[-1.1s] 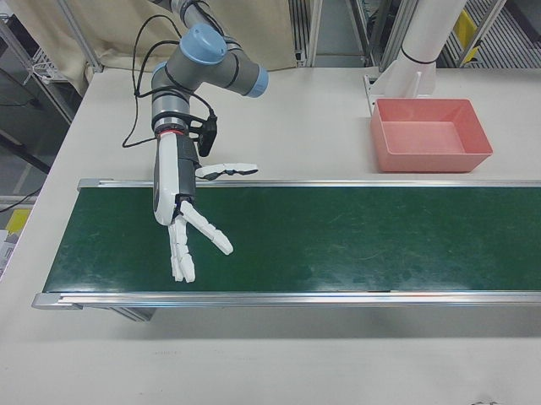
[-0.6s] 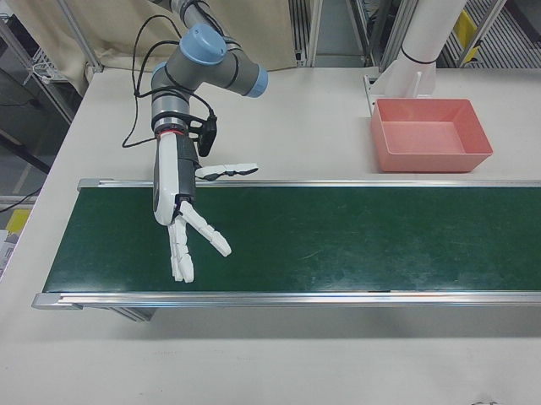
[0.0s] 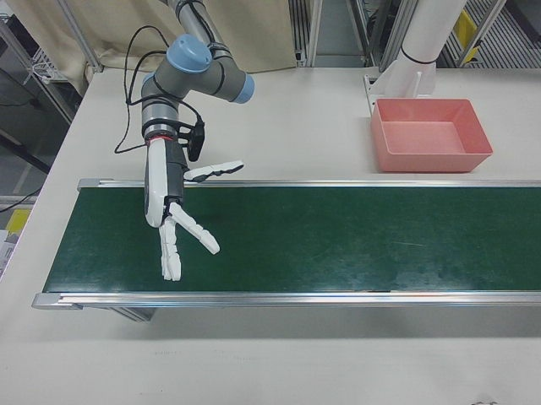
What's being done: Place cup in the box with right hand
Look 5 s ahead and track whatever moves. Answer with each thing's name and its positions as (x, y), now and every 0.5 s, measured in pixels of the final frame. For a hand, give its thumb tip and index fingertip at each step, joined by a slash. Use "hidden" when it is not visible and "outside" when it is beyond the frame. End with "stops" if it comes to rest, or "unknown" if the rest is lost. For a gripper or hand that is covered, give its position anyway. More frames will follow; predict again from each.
blue plastic cup: hidden hidden hidden (539, 240) (515, 237) (471, 233) (426, 230) (369, 230) (324, 228) (282, 227) (277, 205)
white robot hand: (243, 165)/(217, 251) (252, 170)/(230, 258) (261, 176)/(243, 265) (251, 182)/(227, 274) (244, 185)/(216, 276) (240, 185)/(208, 274) (236, 185)/(201, 272) (258, 183)/(234, 275) (264, 192)/(251, 266) (267, 203)/(265, 256) (289, 189)/(300, 227)

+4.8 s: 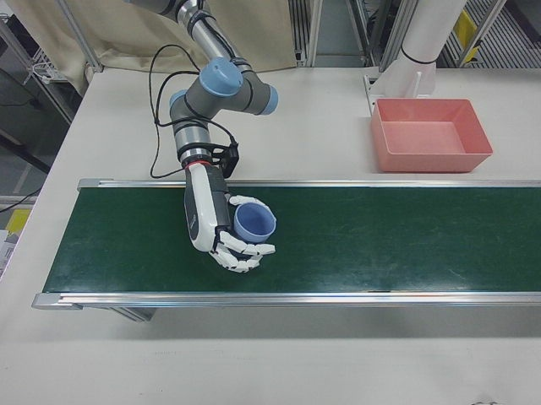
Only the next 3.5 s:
blue plastic cup: (254, 226) (321, 166) (388, 106) (407, 102) (406, 123) (405, 136) (404, 140) (403, 143)
white robot hand: (270, 210)/(274, 249) (325, 147)/(349, 184) (381, 85)/(424, 120) (413, 58)/(456, 98) (435, 48)/(470, 95) (421, 61)/(451, 110) (353, 111)/(381, 152) (292, 156)/(319, 189)

